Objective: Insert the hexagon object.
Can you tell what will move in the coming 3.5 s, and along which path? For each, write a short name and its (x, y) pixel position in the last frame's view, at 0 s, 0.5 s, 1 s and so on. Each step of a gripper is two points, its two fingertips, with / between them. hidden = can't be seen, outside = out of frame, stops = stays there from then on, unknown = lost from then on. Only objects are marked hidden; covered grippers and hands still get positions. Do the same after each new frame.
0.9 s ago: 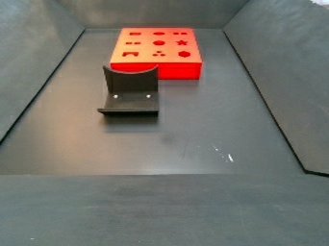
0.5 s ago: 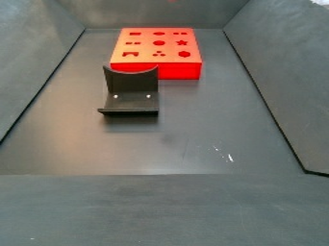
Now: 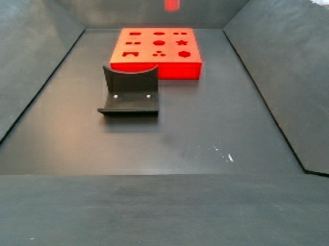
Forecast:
red hexagonal peg: (172, 3) (176, 7) (180, 11) (184, 15) (185, 20) (187, 23) (183, 30) (186, 37)
robot gripper: outside outside outside (178, 2)/(191, 0) (179, 6)/(193, 3) (180, 11)/(195, 7) (177, 19)/(192, 15) (180, 27)/(195, 23)

